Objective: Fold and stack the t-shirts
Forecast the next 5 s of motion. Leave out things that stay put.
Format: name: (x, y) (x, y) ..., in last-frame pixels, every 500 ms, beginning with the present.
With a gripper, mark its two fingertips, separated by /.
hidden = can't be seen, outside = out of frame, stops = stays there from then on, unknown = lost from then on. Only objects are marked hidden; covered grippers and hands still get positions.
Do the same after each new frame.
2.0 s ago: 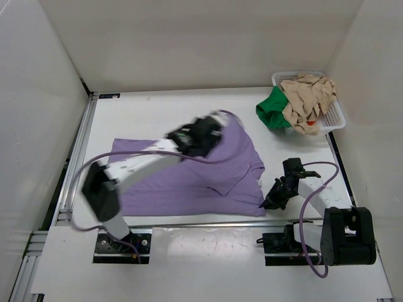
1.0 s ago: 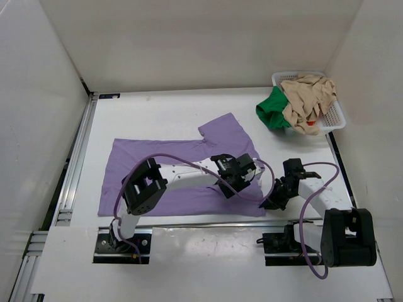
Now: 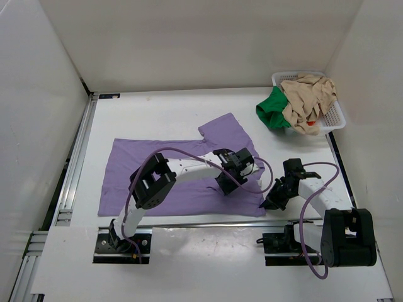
purple t-shirt: (186, 174) (186, 174) (186, 174) (186, 174) (186, 174) (186, 175) (187, 181) (190, 184) stops
robot's left gripper: (223, 187)/(227, 194) (221, 185)/(222, 185) (202, 163)/(208, 168) (117, 158)/(136, 160) (96, 217)/(116, 210) (111, 212)/(114, 211) (102, 219)/(104, 218) (78, 211)/(97, 203) (88, 161)/(105, 154) (99, 159)/(116, 153) (107, 157)/(120, 152)
robot's right gripper: (261, 207)/(261, 207) (262, 207)/(262, 207) (262, 207)/(262, 207) (258, 203)/(264, 208) (255, 201)/(268, 211) (263, 212)/(263, 212) (266, 218)/(266, 218) (260, 190)/(275, 198) (228, 118)/(242, 121) (228, 121)/(238, 125) (229, 123)/(229, 123)

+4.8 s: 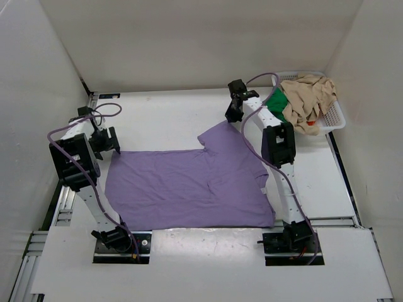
purple t-shirt: (191, 184) (191, 186) (189, 190) (190, 195) stops
robot's left gripper: (103, 158)/(119, 153) (116, 155)/(116, 155) (112, 154)/(112, 154) (113, 172)/(113, 172) (108, 175)/(108, 175) (108, 184)/(108, 184) (96, 190)/(108, 186) (190, 150)/(201, 158) (231, 193)/(237, 205) (229, 190)/(234, 199) (229, 196)/(229, 196)
robot's right gripper: (230, 121)/(230, 121) (230, 129)/(230, 129) (239, 134)/(239, 134) (260, 171)/(260, 171) (266, 175)/(266, 175) (265, 180)/(265, 180) (264, 184)/(264, 184) (256, 168)/(256, 168) stops

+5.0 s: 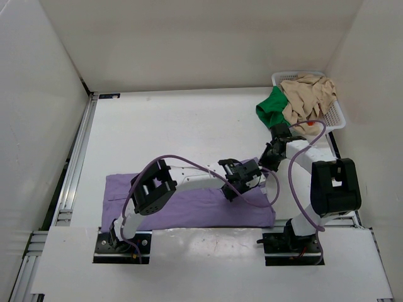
purple t-shirt: (191, 198) (191, 198) (191, 198) (191, 198) (191, 198) (190, 199) (190, 199) (190, 199) (190, 199) (189, 199) (185, 182)
robot's left gripper: (229, 196)/(229, 196) (220, 178)/(220, 178) (215, 194)/(215, 194) (213, 198)/(214, 200) (205, 206)/(209, 212) (199, 197)/(205, 205) (182, 180)/(189, 185) (176, 181)/(183, 186) (170, 176)/(178, 180) (118, 180)/(129, 180) (106, 192)/(117, 190)
robot's right gripper: (258, 170)/(258, 170) (257, 171)/(257, 171) (261, 193)/(261, 193) (261, 203)/(262, 204) (260, 202)/(260, 202) (245, 189)/(245, 189) (236, 200)/(236, 200) (236, 210)/(236, 210) (244, 215)/(244, 215) (250, 177)/(250, 177) (245, 155)/(245, 155)

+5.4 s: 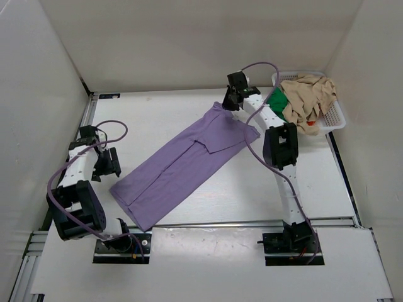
purple t-shirt: (181, 167) (181, 167) (178, 163) (179, 155) (182, 152) (182, 152) (182, 152) (182, 152) (184, 153) (193, 158) (197, 160)
robot's left gripper: (101, 180)/(118, 176) (102, 184)/(119, 179) (99, 183)/(116, 178) (98, 180)/(115, 175) (90, 172)/(111, 166) (83, 186)/(106, 179) (69, 194)/(95, 185) (74, 202)/(99, 193) (76, 205)/(101, 196) (84, 191)/(109, 183) (149, 156)/(168, 162)
robot's right gripper: (225, 108)/(225, 108) (239, 121)/(239, 121) (235, 136)/(235, 136) (224, 100)/(224, 100) (229, 74)/(237, 79) (217, 180)/(228, 185) (191, 217)/(201, 224) (178, 210)/(187, 217) (180, 209)/(180, 209) (217, 217)/(217, 217) (221, 213)/(233, 218)

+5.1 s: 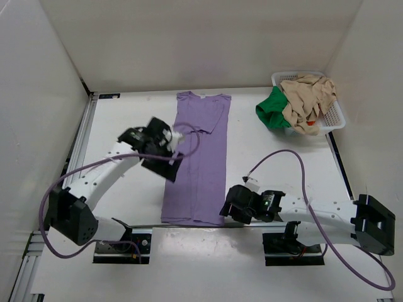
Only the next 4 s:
purple t-shirt: (198, 160) (198, 160) (198, 160) (198, 160) (199, 153) (200, 141) (200, 135) stops
robot's left gripper: (157, 171)/(173, 179) (161, 202)/(174, 208) (157, 211)/(168, 215) (166, 214)/(167, 214) (171, 205)/(171, 205) (173, 151)/(173, 151) (177, 140)/(177, 140) (164, 133)/(174, 133) (182, 137)/(192, 142)
robot's right gripper: (221, 213)/(233, 217) (218, 215)/(231, 221) (219, 215)/(231, 220) (218, 218)/(227, 221) (219, 210)/(219, 210) (227, 153)/(227, 153) (224, 144)/(224, 144) (225, 133)/(232, 137) (223, 154)/(231, 158)

